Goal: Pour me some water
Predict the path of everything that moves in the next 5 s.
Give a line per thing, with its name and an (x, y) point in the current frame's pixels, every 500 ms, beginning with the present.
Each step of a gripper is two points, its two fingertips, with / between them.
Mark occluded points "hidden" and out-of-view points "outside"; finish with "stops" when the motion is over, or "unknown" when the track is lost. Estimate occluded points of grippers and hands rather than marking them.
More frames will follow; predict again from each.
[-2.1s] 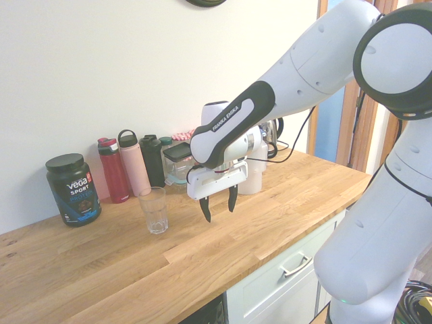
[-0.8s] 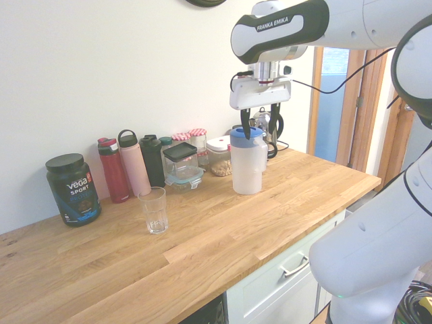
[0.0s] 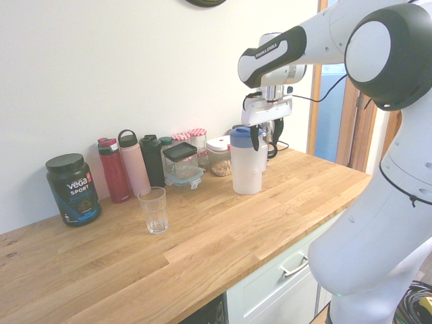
translucent pitcher with blue lid: (248, 160) (248, 160) (248, 160) (245, 161) (245, 157) (224, 154) (199, 171) (194, 175) stops
robot gripper: (257, 151)/(274, 144) (258, 156)/(272, 150) (255, 157)/(268, 149) (255, 157)/(261, 154) (255, 153)/(261, 151) (238, 149)/(242, 146) (216, 163)/(219, 159) (209, 161)/(212, 158) (204, 161)/(206, 158) (202, 161)/(203, 157) (200, 160)/(201, 156)

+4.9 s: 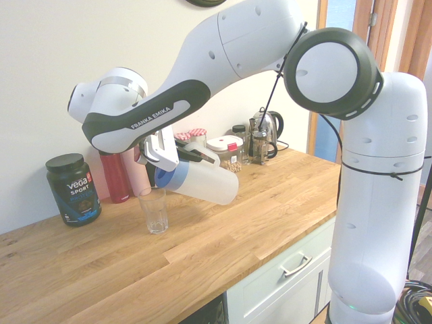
translucent pitcher with blue lid: (196, 177) (194, 177) (193, 173) (191, 174) (202, 164) (217, 155) (232, 158) (241, 160) (247, 166) stops
robot gripper: (200, 161)/(201, 157) (198, 160)/(199, 156) (198, 158)/(198, 154) (197, 157)/(198, 153) (213, 151)/(215, 147) (232, 146)/(236, 143) (245, 154)/(249, 151) (252, 158)/(257, 155) (257, 162)/(262, 159) (261, 160)/(266, 156) (264, 159)/(269, 156)

